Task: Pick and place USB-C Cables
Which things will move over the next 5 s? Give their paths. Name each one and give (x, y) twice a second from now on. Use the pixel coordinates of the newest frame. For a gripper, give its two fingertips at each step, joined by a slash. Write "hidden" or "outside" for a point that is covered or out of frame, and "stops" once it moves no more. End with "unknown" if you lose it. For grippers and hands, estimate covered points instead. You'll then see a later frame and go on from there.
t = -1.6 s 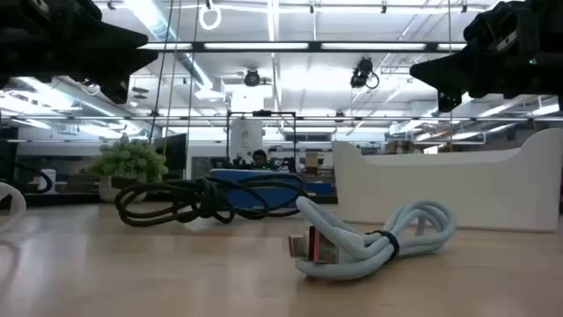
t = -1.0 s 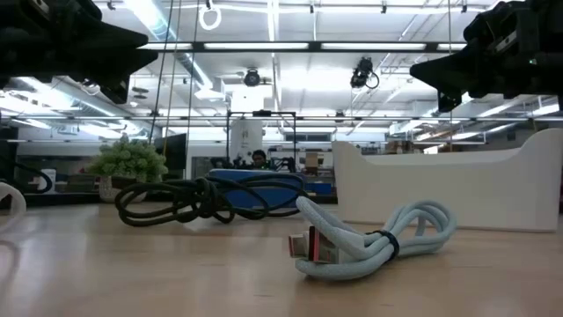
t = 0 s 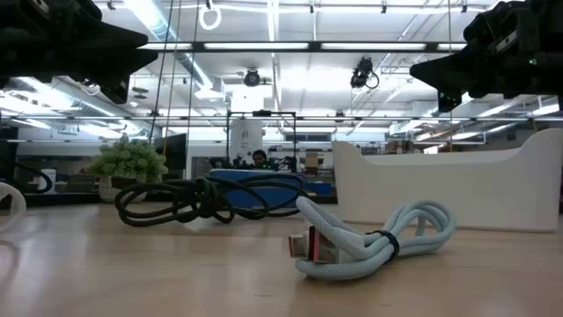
robot's right gripper: (410, 71)/(410, 72) (410, 71)/(410, 72) (410, 71)/(410, 72) (416, 25)/(415, 26) outside outside outside outside outside outside outside

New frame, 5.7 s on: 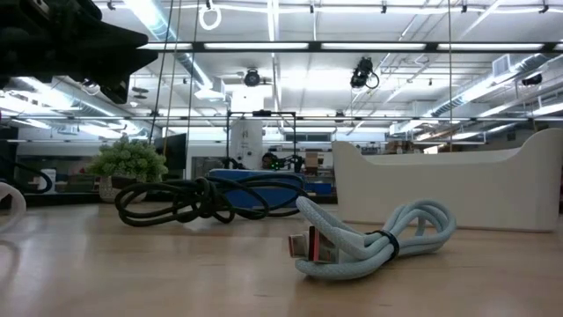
black cable bundle with red tie: hidden hidden (459, 53) (442, 108) (434, 156) (437, 179) hidden hidden hidden hidden hidden
white plastic bin: (449, 185) (449, 185) (449, 185) (449, 185) (453, 185) (462, 185) (467, 186) stops
robot's right gripper: outside outside (461, 61)/(453, 64) (420, 105)/(416, 106) (439, 173)/(435, 172) (447, 201)/(443, 200) (461, 203)/(452, 201) (405, 106)/(393, 112) (394, 35)/(354, 57) (433, 188)/(349, 176) (429, 250)/(361, 227)

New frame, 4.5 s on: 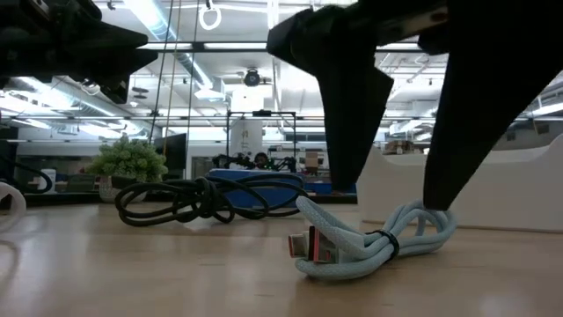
light blue braided cable: (371, 240) (378, 241) (380, 236) (356, 62) hidden hidden hidden hidden (486, 36) (480, 125) hidden
robot's right gripper: (433, 188)/(349, 176) (429, 250)/(361, 227) (398, 248)/(385, 242) (367, 74)/(362, 75) outside outside outside outside (481, 42)/(479, 45) (479, 128)/(477, 130) (470, 184)/(468, 185)

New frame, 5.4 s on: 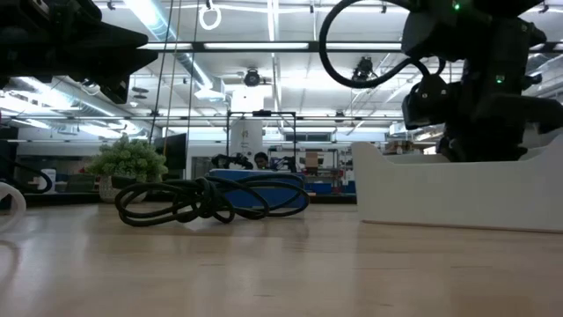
black knotted cable: (211, 199) (211, 199) (211, 199) (211, 199) (211, 199) (211, 199) (233, 153) (284, 61) (375, 3) (427, 54) (450, 139)
robot's right gripper: (474, 221)/(472, 221) (467, 185)/(463, 187) (454, 141)/(447, 149) (368, 100)/(359, 111) (262, 111)/(249, 116) (216, 213)/(209, 198) (217, 211)/(214, 205) (267, 51)/(266, 55) outside (399, 73)/(396, 78) (429, 150)/(426, 152)

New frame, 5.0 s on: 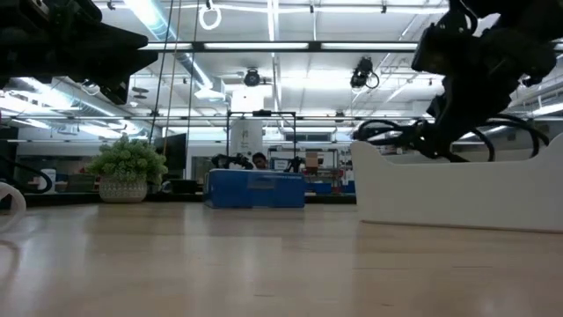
black knotted cable: (450, 139) (457, 160) (460, 159) (462, 158) (463, 157) (463, 156) (464, 162) (466, 172) stops
robot's left gripper: (157, 56)/(149, 44) (157, 56)/(149, 44) (157, 56)/(148, 44) (157, 56)/(149, 44) (157, 56)/(149, 44) (157, 56)/(149, 44) (157, 56)/(148, 44) (157, 56)/(149, 44) (157, 56)/(148, 44) (157, 56)/(149, 45) (167, 63)/(166, 56)
robot's right gripper: (429, 150)/(426, 152) (438, 179)/(436, 180) (444, 189)/(441, 191) (440, 175)/(435, 179) (443, 151)/(437, 157) (416, 129)/(415, 127) (443, 190)/(437, 184) (418, 129)/(415, 125) (402, 92)/(397, 95) outside/(365, 2) outside

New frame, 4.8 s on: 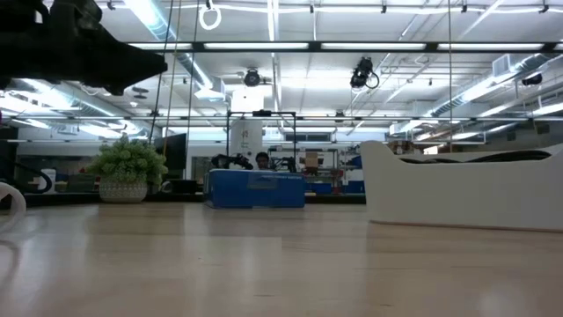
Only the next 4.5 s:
white cable bundle: (5, 207) (5, 207) (5, 207) (5, 207) (5, 207) (5, 207) (7, 207) (55, 172) (132, 115) (239, 60)
robot's left gripper: (167, 66)/(165, 61) (167, 56)/(164, 42) (131, 36)/(120, 12) (0, 57)/outside outside outside outside outside outside (251, 49)/(251, 48)

